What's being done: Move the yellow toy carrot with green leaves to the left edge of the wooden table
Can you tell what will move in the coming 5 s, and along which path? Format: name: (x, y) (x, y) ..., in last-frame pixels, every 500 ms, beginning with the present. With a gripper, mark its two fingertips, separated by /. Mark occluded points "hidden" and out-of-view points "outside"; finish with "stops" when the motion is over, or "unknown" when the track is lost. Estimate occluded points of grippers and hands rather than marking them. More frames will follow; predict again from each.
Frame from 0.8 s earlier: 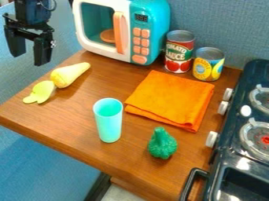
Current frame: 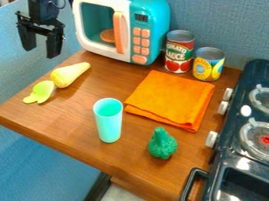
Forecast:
yellow toy carrot with green leaves: (58, 81) (58, 81) (58, 82) (58, 83) (57, 85) (53, 88) (34, 94) (17, 99) (8, 110) (11, 109) (23, 103)
black robot gripper: (29, 49)/(53, 56) (49, 55)/(71, 63) (59, 62)/(81, 70) (58, 69)/(79, 78) (61, 72)/(77, 79) (59, 75)/(71, 82) (39, 82)/(52, 89) (23, 87)/(36, 95) (14, 96)/(26, 104) (16, 96)/(30, 103) (27, 89)/(41, 97)

